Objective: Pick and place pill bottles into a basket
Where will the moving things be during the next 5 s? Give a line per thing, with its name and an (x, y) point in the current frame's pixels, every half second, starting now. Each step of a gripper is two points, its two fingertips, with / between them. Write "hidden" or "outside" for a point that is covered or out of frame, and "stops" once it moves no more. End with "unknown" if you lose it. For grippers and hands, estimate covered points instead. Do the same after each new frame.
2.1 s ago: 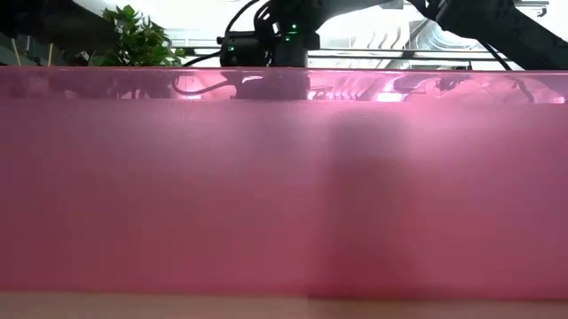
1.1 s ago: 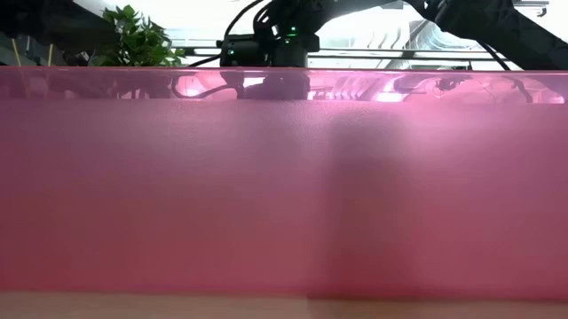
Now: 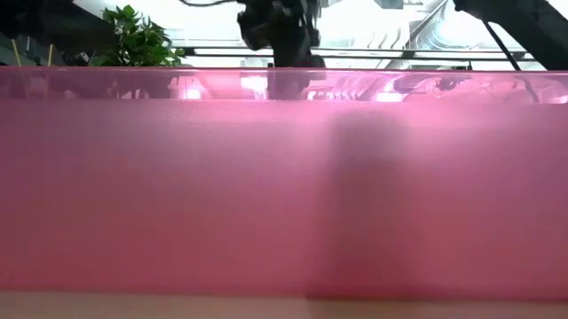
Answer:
white pill bottle: (284, 117) (257, 55) (249, 27) (264, 78) (286, 126) (290, 141) (288, 147) hidden hidden hidden hidden
robot's right gripper: (282, 90)/(288, 101) (259, 30)/(269, 52) outside/(263, 22) (262, 47)/(276, 69) (291, 89)/(303, 108) (278, 101)/(290, 118) (283, 112)/(293, 128) (283, 124)/(293, 140) (283, 140)/(293, 155) (271, 149)/(284, 164) (266, 133)/(279, 158)

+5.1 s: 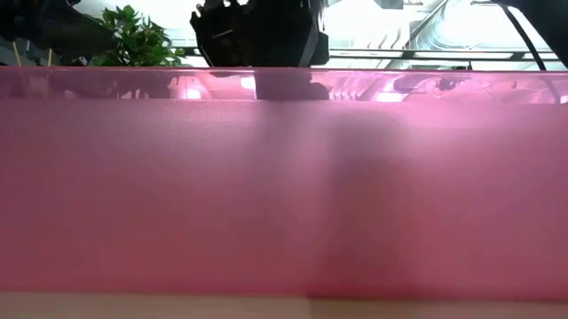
robot's left gripper: (117, 32)/(111, 21) (119, 25)/(112, 12) (119, 26)/(112, 13) (121, 28)/(115, 16) (121, 28)/(116, 16) (123, 19)/(117, 7) (130, 24)/(127, 13) (158, 33)/(157, 24) (176, 50)/(175, 42) (156, 50)/(153, 45) (160, 52)/(156, 44)
robot's right gripper: (266, 126)/(278, 153) (206, 9)/(216, 43) outside outside outside (364, 7)/(364, 30) (426, 63)/(418, 91) (450, 47)/(442, 71) (477, 47)/(468, 70) (481, 55)/(473, 78) (484, 63)/(477, 84)

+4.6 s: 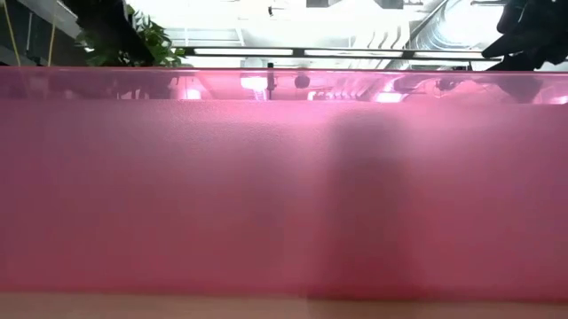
robot's left gripper: (153, 48)/(150, 43) (169, 54)/(164, 44) (182, 82)/(179, 66) (200, 113)/(196, 100) (209, 134)/(204, 126) (211, 141)/(206, 138) (210, 142)/(206, 138) (205, 143)/(204, 138) (204, 143)/(203, 135) (204, 149)/(203, 144) (209, 168)/(206, 165)

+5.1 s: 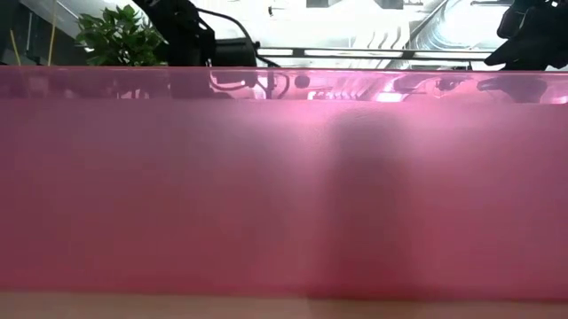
amber pill bottle: hidden hidden hidden hidden hidden (218, 41) (185, 48) (199, 76) (231, 99) (240, 178) (243, 192)
robot's left gripper: (206, 172)/(203, 170) (208, 174)/(207, 172) (204, 170)/(202, 166) (209, 120)/(207, 102) (224, 66)/(220, 29) (226, 37)/outside (193, 47)/outside (227, 57)/(218, 4) (232, 70)/outside (279, 125)/(271, 92) (266, 127)/(250, 87)
robot's right gripper: (485, 65)/(477, 86) (485, 65)/(477, 86) (485, 65)/(477, 86) (485, 65)/(477, 86) (485, 65)/(477, 86) (483, 66)/(476, 87) (478, 71)/(474, 91) (480, 70)/(475, 90) (480, 71)/(475, 91) stops

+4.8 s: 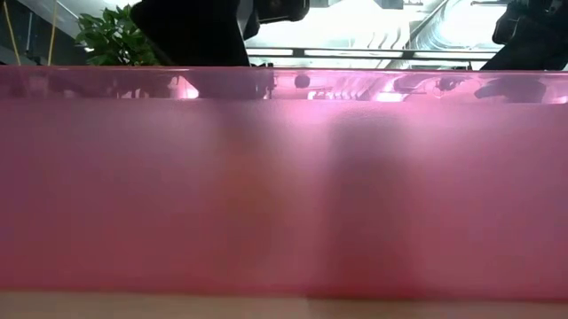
amber pill bottle: (245, 189) (241, 197) stops
robot's left gripper: (270, 129)/(258, 92) (279, 119)/(262, 58) (312, 62)/(302, 4) (265, 50)/(256, 28) (213, 77)/(195, 67) (198, 55)/(198, 39) (167, 71)/(172, 52) (182, 88)/(182, 72) (197, 109)/(195, 96) (208, 120)/(206, 106) (219, 136)/(216, 123)

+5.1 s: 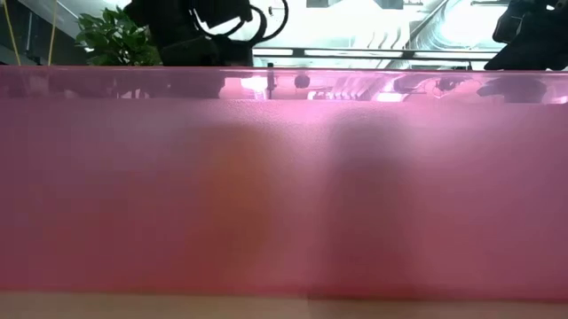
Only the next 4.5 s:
robot's left gripper: (224, 137)/(222, 124) (225, 147)/(223, 137) (228, 153)/(228, 144) (229, 154)/(230, 142) (230, 156)/(230, 144) (235, 164)/(236, 153) (229, 169)/(230, 158) (228, 167)/(228, 160) (230, 166)/(230, 159) (234, 152)/(235, 146)

